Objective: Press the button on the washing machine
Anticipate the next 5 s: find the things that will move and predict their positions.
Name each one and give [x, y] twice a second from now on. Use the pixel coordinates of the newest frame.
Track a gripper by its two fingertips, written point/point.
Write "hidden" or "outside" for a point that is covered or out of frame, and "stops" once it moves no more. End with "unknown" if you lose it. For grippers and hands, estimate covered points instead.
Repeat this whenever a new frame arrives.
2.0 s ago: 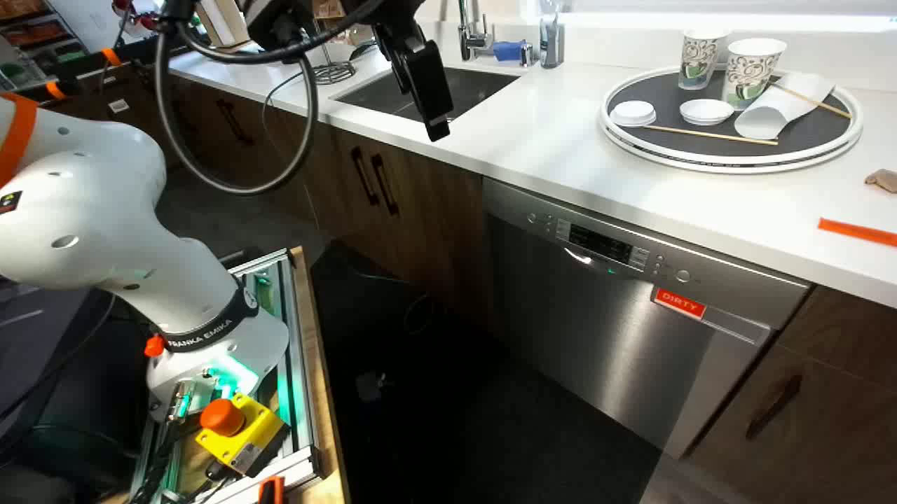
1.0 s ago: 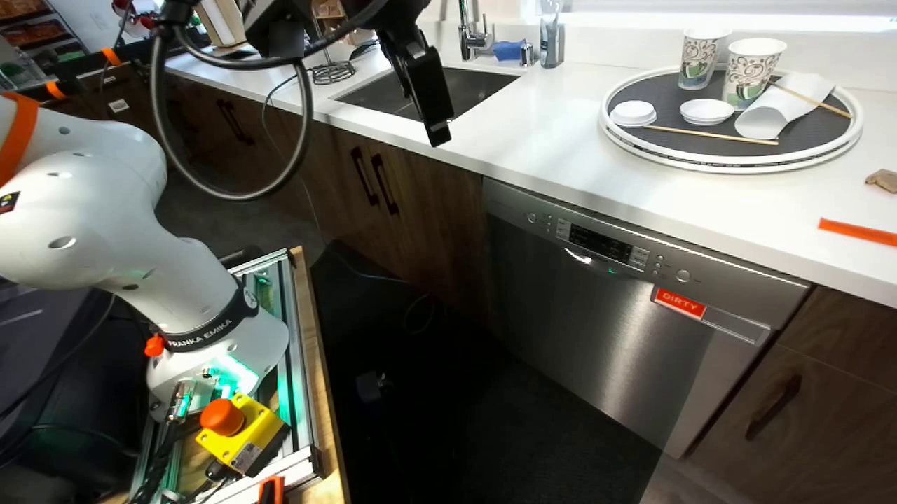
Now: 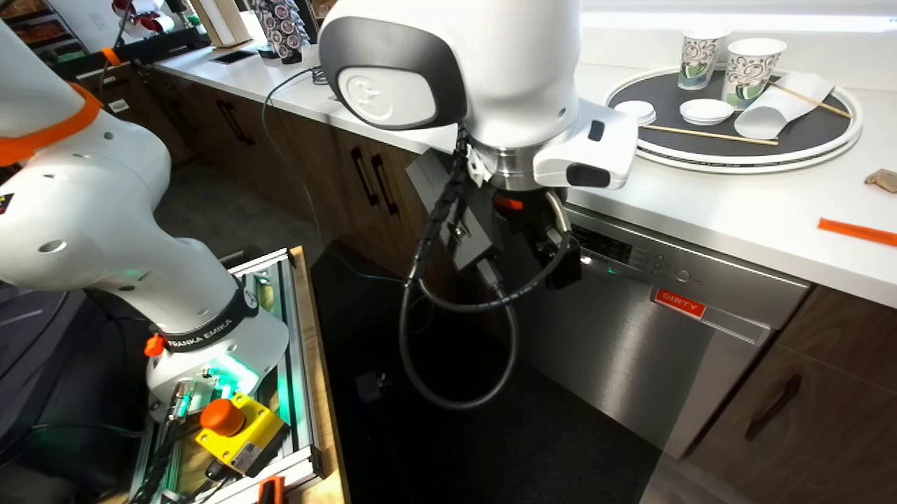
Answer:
gripper: [553, 283]/[518, 234] [563, 291]/[526, 243] [604, 280]/[550, 247] [619, 257]/[560, 232] [622, 277]/[564, 250] [643, 296]/[586, 264] [657, 310]/[602, 277] [662, 294]/[623, 272] [648, 279]/[640, 274] [643, 273]/[643, 273] [649, 275]/[649, 274]

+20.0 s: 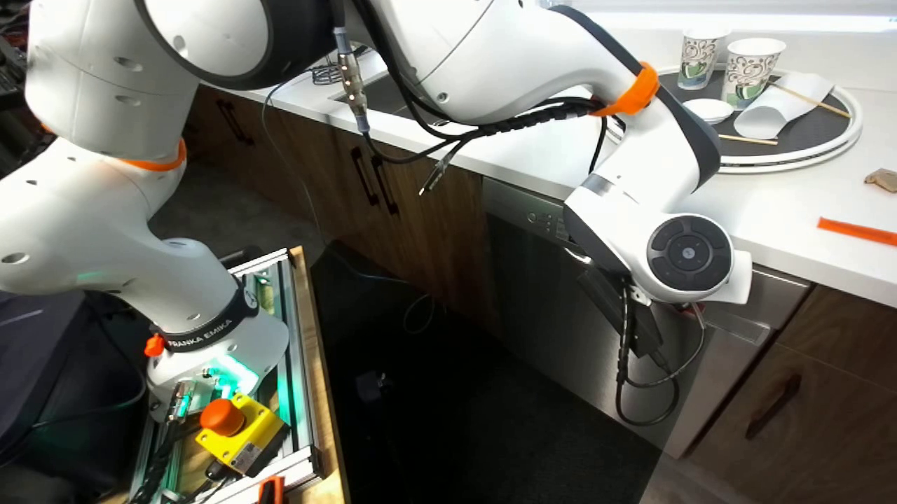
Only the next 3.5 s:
gripper: [651, 280]/[651, 280] [651, 280]/[651, 279] [651, 280]/[651, 279] [655, 280]/[654, 280] [644, 309]/[643, 308] [631, 334]/[608, 319] [640, 351]/[588, 314] [635, 355]/[581, 313]

